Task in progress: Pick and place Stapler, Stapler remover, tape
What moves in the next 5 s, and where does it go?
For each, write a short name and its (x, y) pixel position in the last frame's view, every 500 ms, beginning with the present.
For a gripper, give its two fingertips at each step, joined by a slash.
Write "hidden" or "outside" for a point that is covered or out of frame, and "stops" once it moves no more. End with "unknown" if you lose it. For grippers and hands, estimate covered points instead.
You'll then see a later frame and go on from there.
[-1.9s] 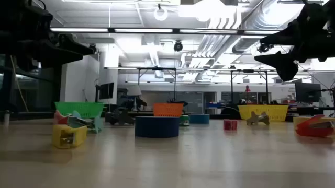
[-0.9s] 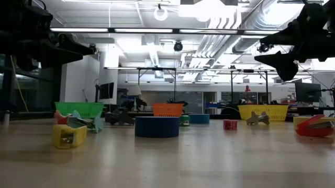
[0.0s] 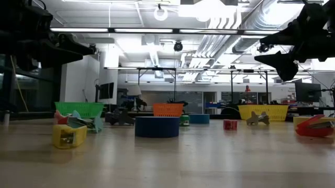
robot's right gripper: (259, 44)/(255, 59) (259, 44)/(255, 59) (259, 44)/(255, 59) (259, 44)/(255, 59) (258, 40)/(255, 58) (254, 55)/(258, 70) (225, 50)/(232, 63) (219, 74)/(232, 83) (237, 86)/(249, 87) (239, 99)/(250, 98) (244, 106)/(256, 103)

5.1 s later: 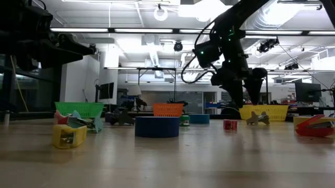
grey staple remover: (258, 119) (258, 119) (258, 119) (257, 118) (255, 118) (254, 117) (250, 104) (248, 98) (246, 98) hidden hidden
robot's right gripper: (243, 108)/(256, 105) (251, 119)/(265, 116) (256, 126)/(269, 122) (256, 126)/(266, 123) (256, 125)/(264, 124) (256, 125)/(262, 124) (250, 109)/(255, 108) (242, 102)/(248, 102) (247, 101)/(253, 101) (250, 101)/(261, 101) (247, 100)/(260, 101)

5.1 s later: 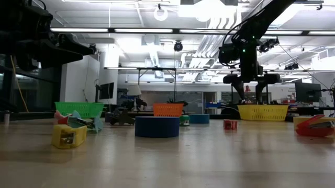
yellow tape roll: (314, 125) (314, 125) (314, 125) (314, 125) (314, 125) (314, 125) (314, 125) (304, 123) (258, 109) (198, 83) (172, 85)
robot's right gripper: (245, 100)/(259, 101) (231, 101)/(245, 101) (228, 102)/(242, 103) (262, 101)/(272, 98) (296, 103)/(311, 100) (292, 115)/(314, 112) (288, 129)/(310, 126) (290, 129)/(293, 128) (240, 110)/(242, 110) (188, 77)/(189, 77) (163, 85)/(164, 86)

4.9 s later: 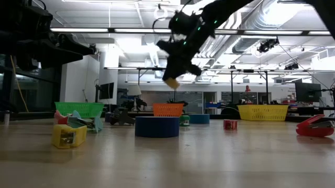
yellow tape roll: (172, 83) (173, 95) (170, 104) hidden hidden hidden hidden hidden hidden hidden hidden
light blue tape roll: (199, 119) (199, 119) (199, 119) (199, 119) (199, 119) (199, 119) (200, 116) (202, 112) (187, 89) (175, 86) (172, 100)
robot's right gripper: (164, 81)/(165, 81) (165, 94)/(167, 96) (166, 95)/(170, 97) (171, 92)/(175, 94) (193, 96)/(203, 97) (202, 115)/(213, 115) (209, 119)/(215, 119) (210, 118)/(211, 118) (191, 91)/(193, 91) (179, 86)/(181, 86) (176, 100)/(177, 100)

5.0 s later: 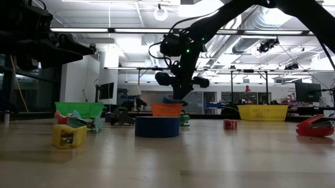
robot's right gripper: (176, 100)/(177, 100) (172, 106)/(174, 106) (169, 106)/(175, 107) (166, 98)/(174, 99) (166, 94)/(173, 96) (180, 88)/(187, 90) (224, 92)/(225, 94) (289, 96)/(293, 100) (299, 103)/(312, 107) (309, 126)/(326, 128) (319, 133)/(334, 133)

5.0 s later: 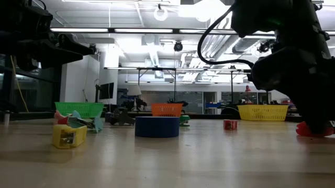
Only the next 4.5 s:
red stapler: (315, 127) (314, 127) (290, 112) (260, 94) (226, 67) (191, 38) (172, 20) (163, 10) (160, 7) (159, 7)
robot's left gripper: (91, 54)/(82, 59) (91, 54)/(82, 59) (91, 54)/(82, 59) (91, 54)/(82, 59) (92, 54)/(82, 59) (93, 29)/(87, 21) (98, 40)/(93, 23) (126, 16)/outside (159, 9)/outside (161, 11)/outside
robot's right gripper: (319, 133)/(334, 133) (324, 133)/(330, 133) (321, 133)/(326, 133) (272, 103)/(274, 108) (229, 62)/(230, 68) (190, 33)/(191, 40) (164, 15)/(165, 22) (157, 5)/(158, 11) stops

